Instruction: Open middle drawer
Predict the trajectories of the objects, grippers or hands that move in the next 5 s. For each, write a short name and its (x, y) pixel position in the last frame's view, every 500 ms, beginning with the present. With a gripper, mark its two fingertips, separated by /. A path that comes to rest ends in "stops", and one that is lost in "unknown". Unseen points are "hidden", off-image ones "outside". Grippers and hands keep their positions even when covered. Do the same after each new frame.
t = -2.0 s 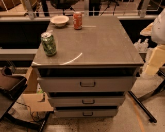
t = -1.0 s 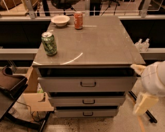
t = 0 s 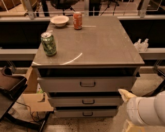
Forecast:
robot gripper: (119, 90)/(124, 131) (113, 94)/(119, 131) (105, 102)/(111, 131) (98, 104)/(104, 131) (94, 104)/(99, 131) (91, 104)/(96, 131) (90, 103)/(96, 131) (90, 102)/(95, 131) (90, 102)/(95, 131) (90, 101)/(94, 131) (89, 101)/(93, 130)

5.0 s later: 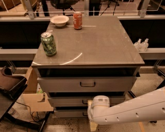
robot gripper: (89, 101)/(93, 130) (87, 100)/(90, 129) (86, 100)/(89, 129) (86, 99)/(89, 129) (87, 98)/(90, 128) (88, 98)/(90, 128) (88, 98)/(90, 127) (88, 99)/(90, 126) (88, 102)/(88, 120) (89, 104)/(89, 116) (89, 106)/(89, 111)

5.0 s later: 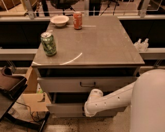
gray drawer with black handle: (87, 104) (87, 104) (87, 107) (87, 107) (87, 106) (87, 106) (87, 106) stops
robot gripper: (89, 106)/(89, 111) (89, 108)/(89, 113) (90, 113)/(90, 118) (91, 113)/(91, 117) (91, 112)/(91, 117) (91, 112)/(91, 116) (91, 111)/(91, 116) (92, 110)/(92, 115) (96, 100)/(96, 104) (98, 95)/(97, 99) (98, 94)/(97, 98)

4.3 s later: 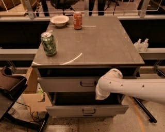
robot gripper: (97, 95)/(97, 99) (98, 95)/(97, 98) (97, 101)/(97, 105) (96, 109)/(96, 113) (95, 114)/(95, 119) (96, 112)/(96, 116) (97, 108)/(97, 113) (97, 105)/(98, 109) (99, 102)/(99, 106) (100, 101)/(100, 105) (101, 102)/(101, 106)

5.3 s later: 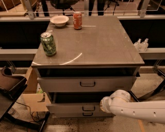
robot gripper: (101, 104)/(101, 108) (101, 103)/(101, 107) (100, 101)/(100, 105) (99, 100)/(100, 104) (99, 100)/(99, 104) (98, 100)/(98, 104) (96, 99)/(96, 102) (95, 99)/(95, 102) (94, 99)/(94, 103) (94, 100)/(95, 104) (96, 103)/(97, 107)

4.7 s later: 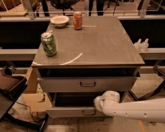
gray drawer with black handle: (87, 105) (87, 107) (87, 109) (88, 111) (88, 113) (88, 114) (88, 114) (88, 114) (88, 114) (88, 116) (88, 118)
robot gripper: (95, 101)/(95, 104) (97, 104)/(97, 108) (99, 110)/(99, 113) (101, 117)/(101, 119) (103, 120)/(104, 123) (105, 121)/(105, 123) (107, 119)/(107, 121) (109, 118)/(109, 121) (114, 122)/(113, 124) (118, 128)/(117, 130) (122, 131)/(121, 131)

